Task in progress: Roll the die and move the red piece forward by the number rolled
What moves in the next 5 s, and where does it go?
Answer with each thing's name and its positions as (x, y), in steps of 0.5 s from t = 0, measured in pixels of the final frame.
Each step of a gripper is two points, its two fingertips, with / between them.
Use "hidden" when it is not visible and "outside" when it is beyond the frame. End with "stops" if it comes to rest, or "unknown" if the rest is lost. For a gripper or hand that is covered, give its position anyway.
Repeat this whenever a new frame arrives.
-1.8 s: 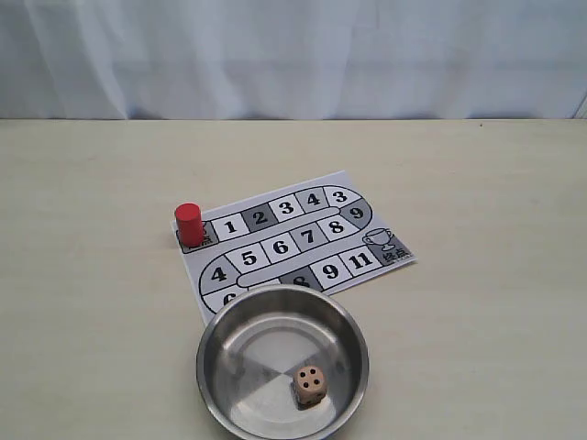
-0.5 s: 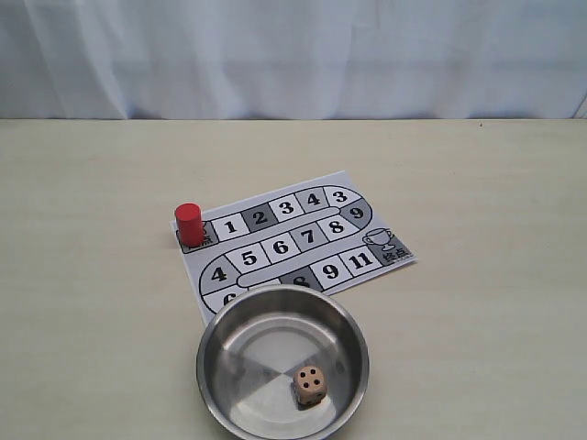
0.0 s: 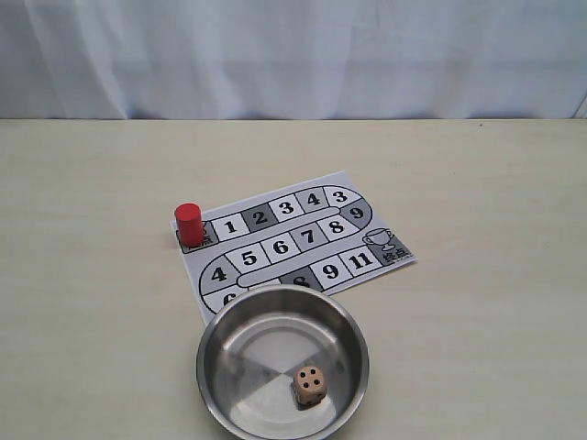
black robot gripper: outside outside outside outside (183, 371)/(194, 323) (254, 391)/(263, 341) (306, 408)/(313, 359) (314, 415)/(320, 370) (312, 407)/(317, 372) (303, 384)/(308, 358) (221, 307)/(231, 285)

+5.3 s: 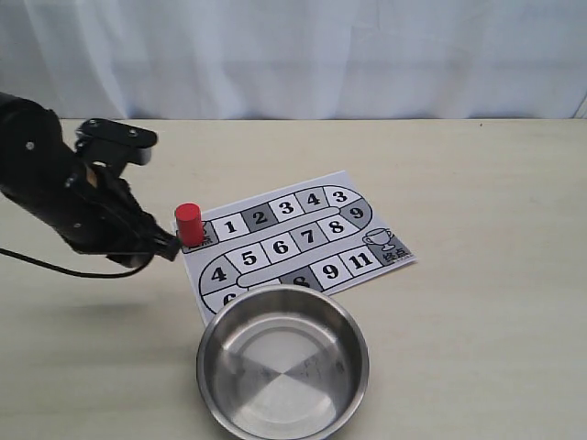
wooden die: (134, 252) (108, 245) (186, 258) (264, 271) (280, 274) stops
black robot gripper: (129, 262)/(142, 244) (105, 254)/(116, 235) (127, 251)/(140, 224) (150, 247)/(164, 213) (171, 242)/(187, 210) (200, 232)/(217, 208) (229, 253)/(246, 230) (246, 277)/(257, 253) (242, 285)/(254, 262) (243, 280)/(255, 257) (217, 246)/(232, 221)

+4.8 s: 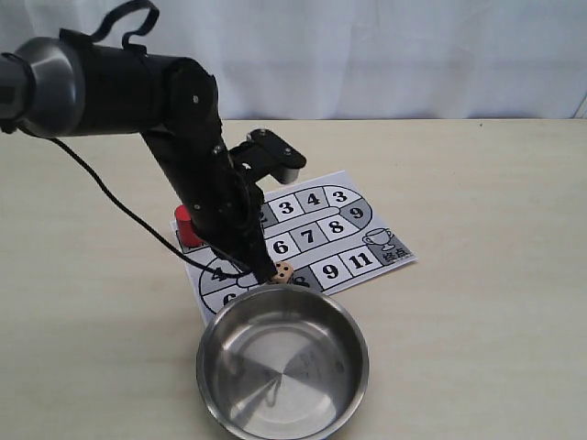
red cylindrical game piece: (189, 225) (189, 225) (189, 225) (189, 225) (189, 225) (196, 215) (213, 200) (233, 214) (253, 197) (261, 199) (275, 185)
black robot gripper: (244, 271)/(257, 248) (176, 208)/(194, 181) (171, 199)/(191, 173) (182, 220)/(202, 195) (184, 226)/(199, 207) (190, 220)/(203, 205) (207, 205)/(220, 191) (228, 220)/(240, 206) (246, 204)/(259, 190) (255, 207)/(268, 192) (269, 195)/(282, 180)

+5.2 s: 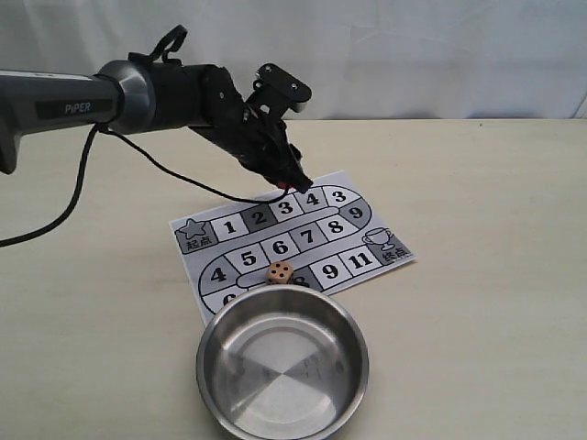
red cylindrical game piece: (283, 171) (282, 195) (290, 181) hidden hidden hidden hidden hidden (312, 187) stops
black robot gripper: (278, 182)/(291, 168) (277, 205)/(290, 190) (291, 194)/(303, 179) (307, 203)/(318, 188) (307, 202)/(318, 187) (307, 203)/(324, 184) (282, 197)/(302, 173) (242, 184)/(259, 159) (192, 174)/(206, 150) (101, 177)/(111, 160) (41, 173)/(49, 158)

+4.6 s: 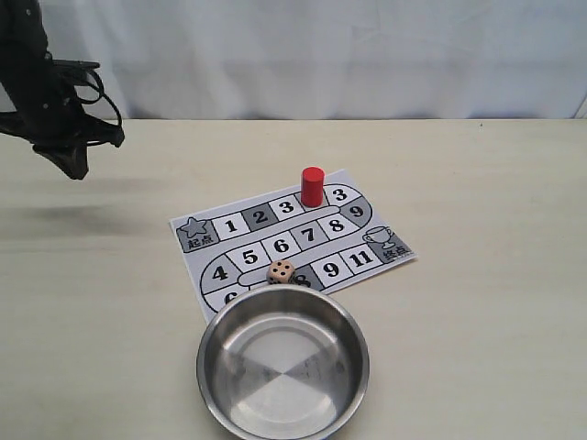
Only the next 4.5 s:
black robot gripper: (77, 178)/(85, 163) (28, 172)/(36, 156) outside outside outside outside outside outside outside outside

